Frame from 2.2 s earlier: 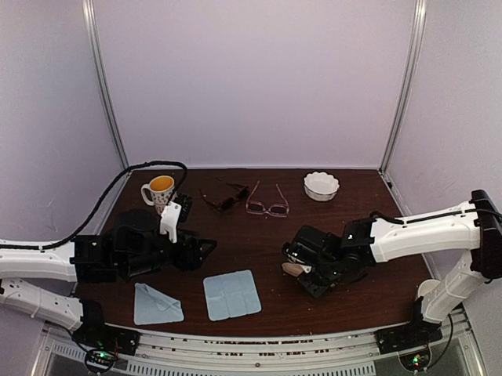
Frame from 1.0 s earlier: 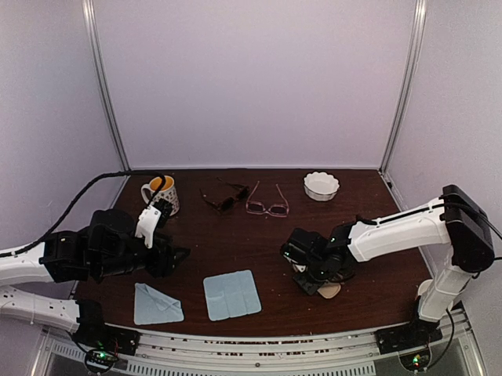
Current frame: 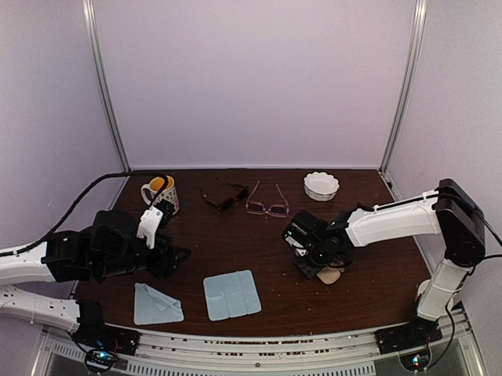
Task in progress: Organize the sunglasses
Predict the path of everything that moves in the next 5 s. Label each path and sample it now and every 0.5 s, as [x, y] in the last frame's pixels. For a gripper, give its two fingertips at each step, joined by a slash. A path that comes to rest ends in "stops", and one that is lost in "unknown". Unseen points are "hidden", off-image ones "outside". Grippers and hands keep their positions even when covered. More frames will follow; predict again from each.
robot's left gripper: [172, 240]/[189, 251] [175, 248]/[190, 259] [190, 290]/[200, 306] [210, 306]/[215, 322] [213, 312]/[216, 323] [216, 311]/[218, 317] [221, 314]/[221, 314] [217, 318]/[217, 318] [217, 318]/[217, 318] [217, 321]/[217, 321] [219, 321]/[219, 321]
robot's right gripper: [303, 268]/[308, 263] [292, 255]/[303, 246] [280, 248]/[300, 235] [267, 259]/[288, 249] [268, 260]/[290, 250] [275, 263]/[297, 252] [282, 272]/[302, 256] [281, 301]/[290, 276] [264, 315]/[263, 296] [260, 316]/[258, 303] [257, 317]/[255, 307]

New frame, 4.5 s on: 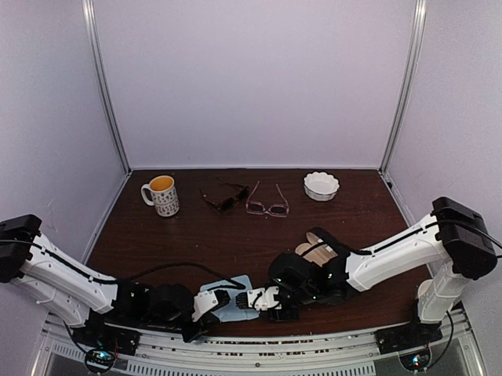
square light blue cloth: [229, 299] [228, 300] [227, 300] [235, 306] [245, 313] [247, 316] [246, 314] stops
robot's left gripper: [218, 321]/[218, 321] [219, 321]/[219, 321] [219, 321]/[219, 321] [223, 322]/[223, 322] [228, 333]/[228, 333] [231, 333]/[231, 333] [228, 326]/[228, 326] [228, 319]/[228, 319] [227, 315]/[227, 315] [228, 311]/[228, 311] [227, 310]/[227, 310]
robot's right gripper: [260, 316]/[258, 302] [257, 318]/[255, 307] [255, 310]/[254, 309] [261, 313]/[261, 313] [274, 326]/[274, 326] [277, 326]/[277, 326] [272, 321]/[272, 321] [273, 311]/[273, 311] [272, 308]/[272, 308] [273, 303]/[273, 303] [271, 303]/[271, 303]

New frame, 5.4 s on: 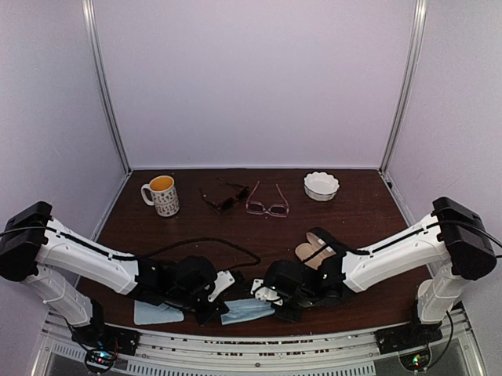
robot's left gripper: [226, 310]/[227, 311] [221, 298]/[227, 307] [193, 251]/[216, 278] [180, 269]/[201, 293] [201, 307]/[211, 326] [218, 318]/[222, 331] [223, 320]/[226, 331] [225, 320]/[225, 321] stops
robot's right gripper: [273, 305]/[274, 302] [274, 292]/[278, 284] [284, 270]/[292, 256] [293, 268]/[305, 247] [295, 287]/[303, 265] [292, 291]/[300, 269] [293, 295]/[300, 272] [293, 299]/[299, 274] [291, 320]/[289, 297] [276, 324]/[273, 307] [270, 323]/[267, 313]

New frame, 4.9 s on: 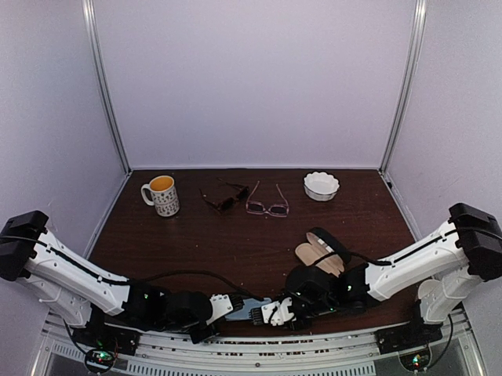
square light blue cloth: [246, 309] [246, 309] [246, 309] [258, 309] [270, 304] [283, 299] [295, 288] [303, 278] [305, 275] [307, 269] [310, 267]
robot's left gripper: [223, 319]/[223, 319] [223, 319]/[223, 319] [224, 319]/[224, 319] [239, 314]/[239, 314] [244, 306]/[244, 306] [258, 291]/[258, 291] [272, 279]/[272, 279] [284, 263]/[284, 263] [288, 260]/[288, 260] [292, 251]/[292, 251] [295, 249]/[295, 249]
robot's right gripper: [269, 323]/[267, 312] [265, 319]/[264, 313] [268, 314]/[268, 313] [284, 309]/[284, 309] [292, 304]/[292, 304] [302, 298]/[302, 298] [317, 288]/[317, 288] [323, 283]/[323, 283] [326, 282]/[326, 282] [328, 276]/[328, 276] [331, 272]/[331, 272]

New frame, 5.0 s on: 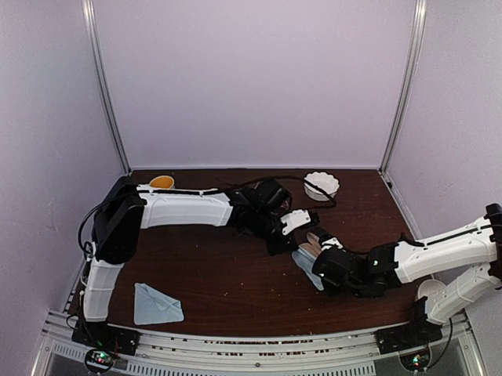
robot's left gripper: [295, 248]/[295, 248] [297, 246]/[297, 246] [298, 247]/[298, 247] [301, 245]/[301, 245] [304, 244]/[304, 244] [303, 248]/[303, 248] [303, 246]/[304, 248] [303, 244]/[306, 253] [294, 237]/[298, 248] [265, 227]/[272, 240] [229, 203]/[241, 217]
robot's right gripper: [331, 272]/[331, 272] [332, 269]/[332, 269] [332, 268]/[332, 268] [334, 267]/[334, 267] [335, 267]/[335, 267] [335, 268]/[335, 268] [332, 268]/[336, 266] [331, 267]/[338, 263] [324, 260]/[332, 255] [318, 242]/[332, 235] [281, 205]/[305, 198]

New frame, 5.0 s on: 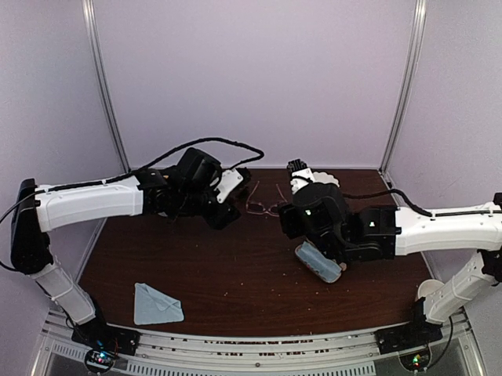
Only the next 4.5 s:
dark brown sunglasses: [227, 197] [227, 197] [227, 197] [227, 197] [228, 197] [229, 197] [225, 197] [229, 186] [239, 225] [241, 232]
robot's left gripper: [226, 202]/[238, 216] [210, 191]/[222, 201] [217, 192]/[228, 200] [220, 200]/[230, 206] [222, 203]/[228, 207] [225, 207]/[226, 207] [221, 210]/[221, 210] [220, 198]/[220, 199] [223, 240]/[223, 240] [225, 253]/[225, 254]
robot's right gripper: [280, 203]/[304, 196] [289, 196]/[314, 192] [287, 194]/[311, 190] [284, 196]/[308, 192] [283, 196]/[306, 191] [282, 196]/[305, 191] [281, 196]/[304, 191] [282, 195]/[304, 191] [288, 197]/[311, 193] [318, 207]/[341, 204]

